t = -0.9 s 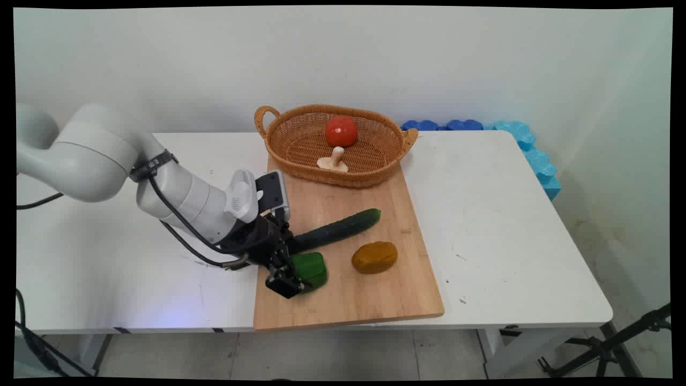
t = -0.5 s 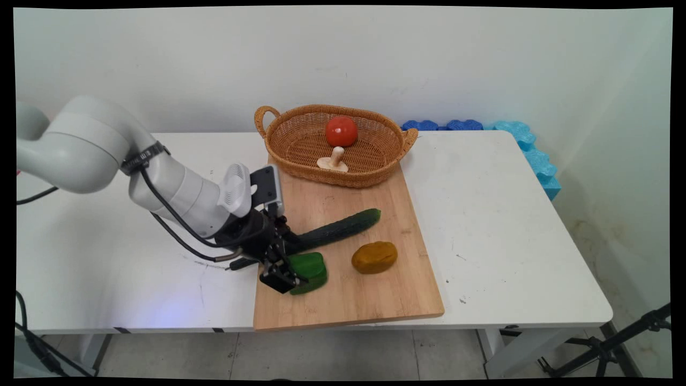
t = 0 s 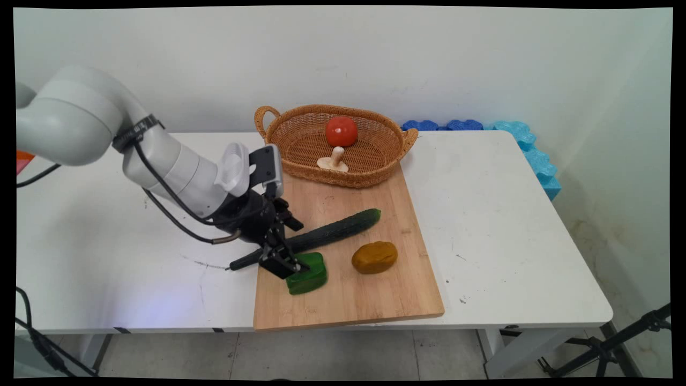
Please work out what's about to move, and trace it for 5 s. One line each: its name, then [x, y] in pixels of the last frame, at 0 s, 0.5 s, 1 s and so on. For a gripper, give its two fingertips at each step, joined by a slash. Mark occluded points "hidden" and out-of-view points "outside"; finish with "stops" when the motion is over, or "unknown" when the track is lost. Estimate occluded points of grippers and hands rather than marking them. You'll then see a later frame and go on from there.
yellow-brown potato: [374, 257] [374, 257] [374, 257] [375, 257] [376, 256] [379, 247] [385, 229] [389, 203] [385, 160] [379, 137] [374, 135]
robot gripper: [304, 268]/[301, 226] [329, 260]/[321, 219] [354, 265]/[344, 227] [368, 267]/[357, 234] [375, 266]/[366, 240] [381, 258]/[372, 235] [386, 240]/[378, 218] [390, 214]/[381, 191] [387, 171]/[378, 149] [381, 147]/[373, 127] [377, 145]/[370, 126]

